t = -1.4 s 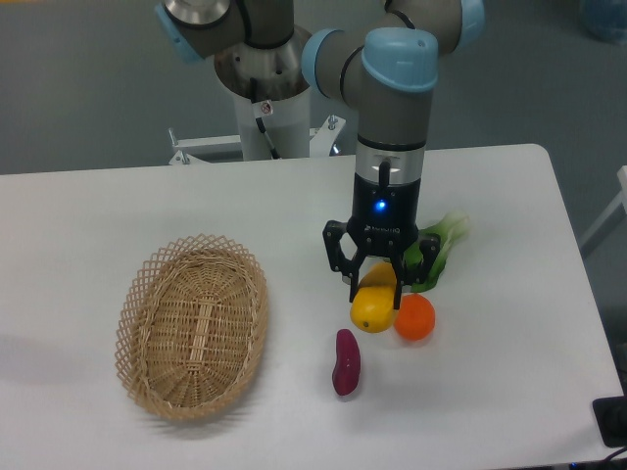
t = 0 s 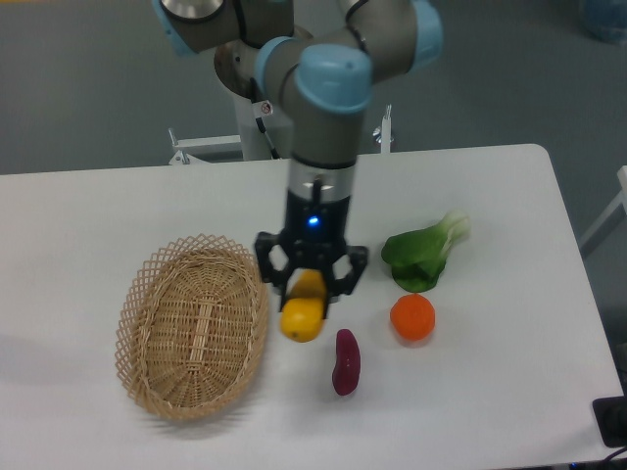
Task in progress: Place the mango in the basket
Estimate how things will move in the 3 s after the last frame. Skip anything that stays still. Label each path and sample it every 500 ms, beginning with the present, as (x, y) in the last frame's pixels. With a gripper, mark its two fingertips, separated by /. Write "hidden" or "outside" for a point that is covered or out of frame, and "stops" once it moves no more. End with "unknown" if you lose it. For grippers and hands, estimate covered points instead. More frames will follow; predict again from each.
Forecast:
yellow mango: (305, 306) (243, 314) (182, 322) (167, 324) (170, 329) (173, 329) (176, 327)
gripper: (320, 315)/(290, 310) (227, 330)/(199, 325) (185, 328)/(159, 321) (181, 331)/(155, 325) (200, 332)/(147, 319) (216, 333)/(160, 322) (308, 317)/(247, 312)

